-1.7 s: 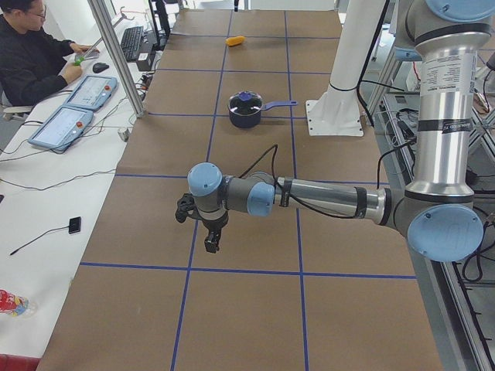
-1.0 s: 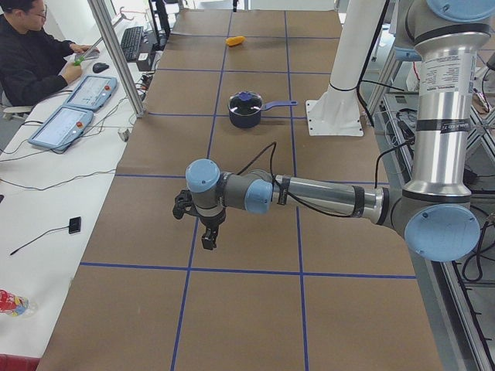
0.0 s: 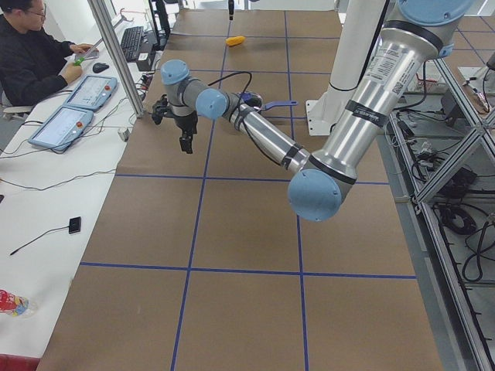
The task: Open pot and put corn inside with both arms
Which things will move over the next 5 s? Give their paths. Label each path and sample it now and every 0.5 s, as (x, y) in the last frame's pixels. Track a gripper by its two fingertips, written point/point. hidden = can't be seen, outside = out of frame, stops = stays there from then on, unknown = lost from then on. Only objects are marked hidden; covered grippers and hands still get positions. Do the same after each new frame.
robot's left gripper: (190, 154)/(195, 136) (206, 125)/(210, 110) (216, 108)/(219, 94) (222, 103)/(225, 90) (226, 101)/(230, 88) (227, 102)/(231, 89) (227, 103)/(231, 90) (227, 103)/(231, 90) (228, 103)/(231, 90) (228, 102)/(231, 89) (233, 103)/(237, 90)
robot's right gripper: (232, 20)/(232, 13) (233, 24)/(232, 17) (234, 33)/(231, 27) (236, 37)/(232, 31) (237, 39)/(233, 33) (238, 41)/(234, 35) (239, 42)/(235, 37) (239, 43)/(236, 38) (239, 42)/(237, 39) (237, 42)/(235, 39) (233, 41)/(230, 39)

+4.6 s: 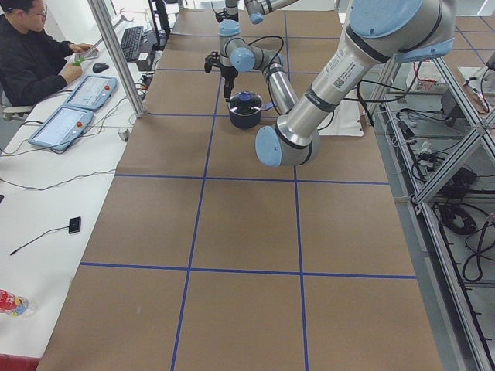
yellow corn cob: hidden hidden hidden (220, 39) (220, 40) (220, 40) (220, 43) (220, 47) (220, 51) hidden hidden
glass lid with blue knob: (245, 101) (245, 101) (245, 101) (245, 101) (245, 101) (245, 101) (244, 101) (241, 100) (239, 98) (232, 106) (224, 116)
robot's left gripper: (228, 102)/(232, 89) (233, 102)/(238, 90) (237, 101)/(242, 89) (241, 102)/(245, 91) (242, 103)/(246, 92) (243, 104)/(247, 95) (244, 104)/(248, 96) (245, 103)/(248, 96) (240, 99)/(244, 91) (230, 103)/(234, 95) (222, 115)/(227, 107)
robot's right gripper: (236, 42)/(234, 39) (232, 41)/(229, 39) (226, 42)/(224, 39) (225, 42)/(223, 39) (225, 43)/(223, 40) (225, 43)/(223, 40) (225, 43)/(223, 40) (224, 43)/(222, 40) (224, 49)/(221, 47) (231, 70)/(228, 67) (239, 84)/(236, 81)

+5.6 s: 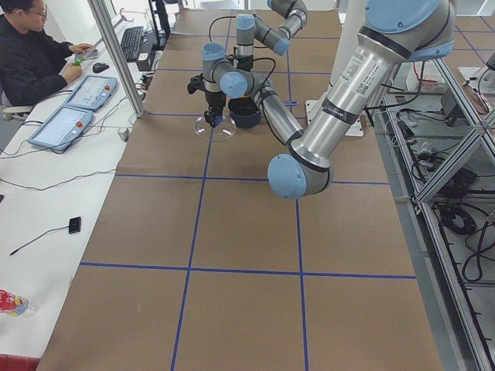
glass lid with blue knob: (215, 128) (210, 144) (216, 166) (222, 189) (228, 205) (228, 207) stops
robot's left gripper: (213, 127)/(220, 118) (208, 142)/(215, 134) (210, 174)/(218, 165) (222, 200)/(229, 189) (225, 207)/(232, 196) (225, 209)/(232, 198) (225, 210)/(232, 199) (223, 211)/(233, 195) (213, 212)/(224, 194) (192, 235)/(204, 213) (190, 249)/(201, 226)
robot's right gripper: (247, 95)/(243, 93) (249, 95)/(243, 91) (247, 91)/(239, 85) (241, 85)/(233, 79) (237, 82)/(230, 76) (237, 82)/(230, 76) (236, 81)/(229, 75) (234, 79)/(227, 73) (226, 69)/(220, 62) (218, 49)/(216, 41) (227, 30)/(225, 21)

